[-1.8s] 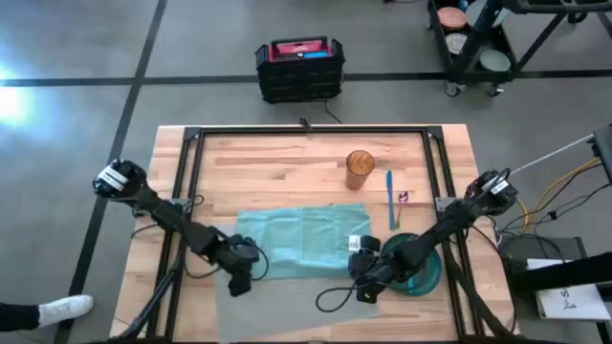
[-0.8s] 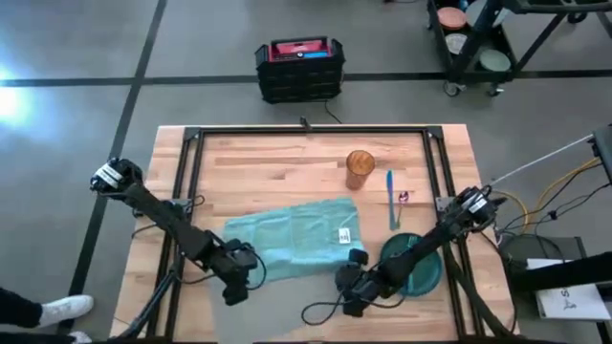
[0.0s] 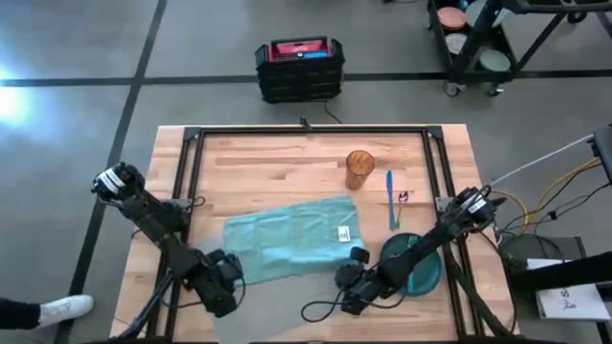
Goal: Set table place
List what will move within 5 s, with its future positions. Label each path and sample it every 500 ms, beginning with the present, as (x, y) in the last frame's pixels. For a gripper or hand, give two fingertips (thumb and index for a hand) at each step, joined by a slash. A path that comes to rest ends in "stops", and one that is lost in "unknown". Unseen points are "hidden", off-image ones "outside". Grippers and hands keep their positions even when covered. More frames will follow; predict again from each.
teal cloth napkin: (293, 240) (293, 240) (293, 240) (291, 242) (286, 251) (280, 261) (279, 263) (278, 264) (286, 268) (292, 270) (292, 270)
grey placemat: (284, 278) (284, 278) (284, 278) (283, 278) (281, 278) (280, 276) (281, 276) (281, 276) (290, 279) (296, 282) (296, 282)
left gripper: (230, 286)/(227, 270) (229, 286)/(227, 270) (229, 284)/(228, 273) (228, 286)/(228, 282) (223, 299)/(223, 295) (219, 312)/(218, 307) (221, 308)/(217, 296) (235, 292)/(228, 276) (256, 269)/(251, 261) (262, 262)/(260, 258) (262, 261)/(260, 257)
right gripper: (347, 278)/(348, 274) (347, 278)/(348, 274) (347, 278)/(348, 274) (347, 278)/(348, 274) (347, 277)/(348, 273) (348, 277)/(349, 273) (352, 278)/(353, 273) (355, 278)/(356, 271) (359, 286)/(360, 278) (356, 261)/(356, 248) (353, 241)/(354, 227)

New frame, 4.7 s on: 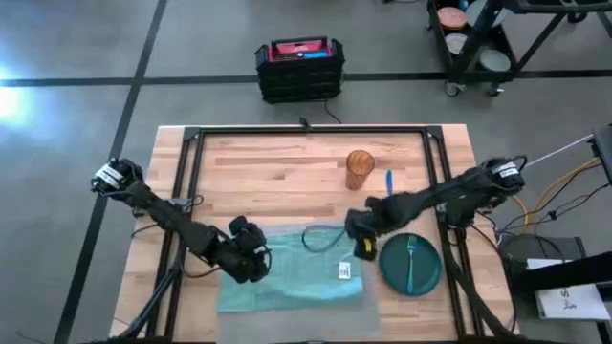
teal cloth napkin: (292, 270) (292, 270) (292, 270) (294, 268) (295, 264) (299, 259) (299, 259) (299, 259) (299, 258) (293, 253) (292, 252)
left gripper: (262, 261)/(260, 257) (262, 261)/(260, 257) (262, 261)/(260, 257) (262, 261)/(260, 257) (262, 261)/(260, 257) (262, 261)/(260, 257) (260, 262)/(258, 257) (271, 253)/(270, 249) (287, 243)/(286, 239) (286, 235)/(285, 232) (284, 235)/(283, 231)
right gripper: (352, 241)/(353, 225) (354, 240)/(355, 229) (357, 240)/(357, 233) (357, 230)/(358, 226) (355, 225)/(356, 221) (355, 221)/(356, 217) (354, 224)/(359, 214) (351, 235)/(355, 226) (347, 248)/(348, 243) (349, 250)/(350, 247) (353, 252)/(354, 248)

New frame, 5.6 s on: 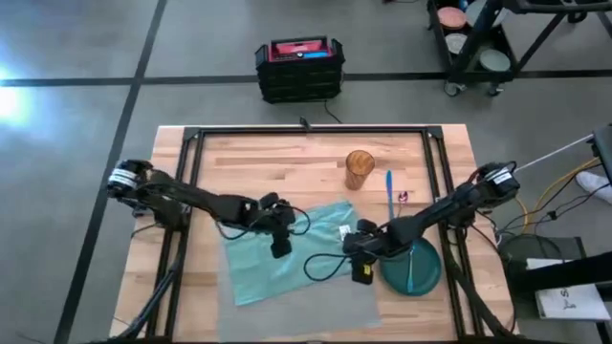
left gripper: (285, 237)/(284, 233) (246, 268)/(246, 264) (242, 265)/(242, 261) (242, 264)/(241, 259) (245, 263)/(244, 255) (249, 263)/(248, 246) (249, 264)/(248, 246) (249, 264)/(248, 246) (249, 263)/(248, 247) (249, 260)/(248, 251) (246, 254)/(245, 250)
right gripper: (354, 253)/(355, 249) (356, 255)/(356, 251) (356, 263)/(356, 260) (355, 265)/(354, 260) (350, 256)/(349, 246) (350, 252)/(350, 235) (348, 254)/(348, 237) (348, 252)/(347, 235) (347, 251)/(347, 235) (347, 248)/(346, 239) (348, 244)/(348, 241)
passer-by's hand: outside outside (535, 111)/(538, 116) (501, 112)/(504, 117) (452, 109)/(456, 113) (362, 85)/(367, 90) (274, 89)/(278, 94) (193, 81)/(198, 85) (96, 58)/(101, 62) outside outside

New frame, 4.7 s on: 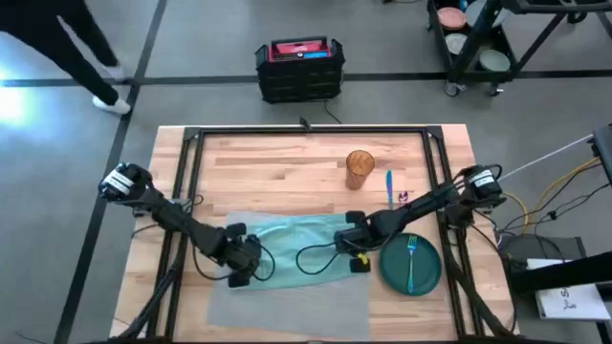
teal cloth napkin: (298, 251) (298, 248) (297, 247) (295, 245) (295, 264) (297, 271) (298, 263) stops
left gripper: (249, 258)/(248, 254) (245, 251)/(244, 247) (239, 246)/(238, 242) (233, 241)/(232, 237) (233, 260)/(233, 256) (236, 260)/(236, 257) (240, 255)/(240, 246) (246, 269)/(246, 254) (248, 278)/(249, 262) stops
right gripper: (346, 246)/(346, 242) (349, 244)/(349, 240) (352, 239)/(352, 235) (357, 235)/(357, 231) (358, 256)/(358, 252) (355, 260)/(355, 257) (352, 253)/(352, 244) (351, 267)/(350, 251) (351, 276)/(349, 260) stops

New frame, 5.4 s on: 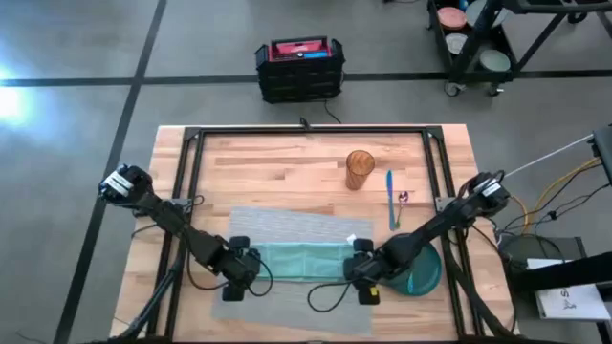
grey placemat: (295, 269) (295, 269) (295, 269) (295, 269) (295, 269) (295, 269) (295, 269) (289, 267) (283, 265) stops
left gripper: (246, 277)/(247, 261) (246, 277)/(247, 261) (246, 270)/(247, 267) (243, 273)/(243, 269) (243, 272)/(243, 269) (243, 275)/(244, 260) (250, 264)/(249, 251) (247, 259)/(246, 251) (245, 255)/(244, 250) (255, 259)/(255, 255) (261, 261)/(261, 258)
right gripper: (355, 279)/(354, 264) (357, 269)/(357, 264) (358, 269)/(358, 265) (359, 273)/(359, 269) (359, 273)/(359, 269) (359, 280)/(357, 265) (352, 268)/(351, 253) (355, 265)/(355, 251) (357, 262)/(360, 249) (355, 264)/(359, 251) (348, 262)/(355, 249)

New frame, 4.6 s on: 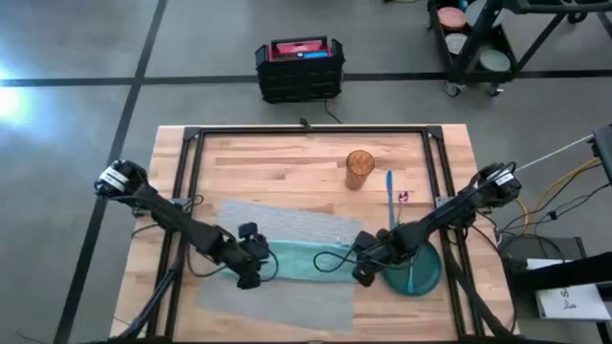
left gripper: (257, 260)/(257, 256) (262, 262)/(262, 258) (262, 262)/(262, 258) (263, 262)/(263, 258) (263, 262)/(263, 258) (263, 262)/(263, 258) (263, 262)/(263, 258) (264, 262)/(264, 258) (268, 261)/(268, 257) (277, 260)/(277, 256) (284, 259)/(284, 255)
right gripper: (355, 265)/(359, 251) (346, 262)/(354, 248) (344, 262)/(352, 249) (343, 262)/(351, 249) (348, 265)/(353, 252) (356, 268)/(360, 255) (356, 270)/(361, 257) (349, 269)/(353, 259) (349, 263)/(351, 260) stops

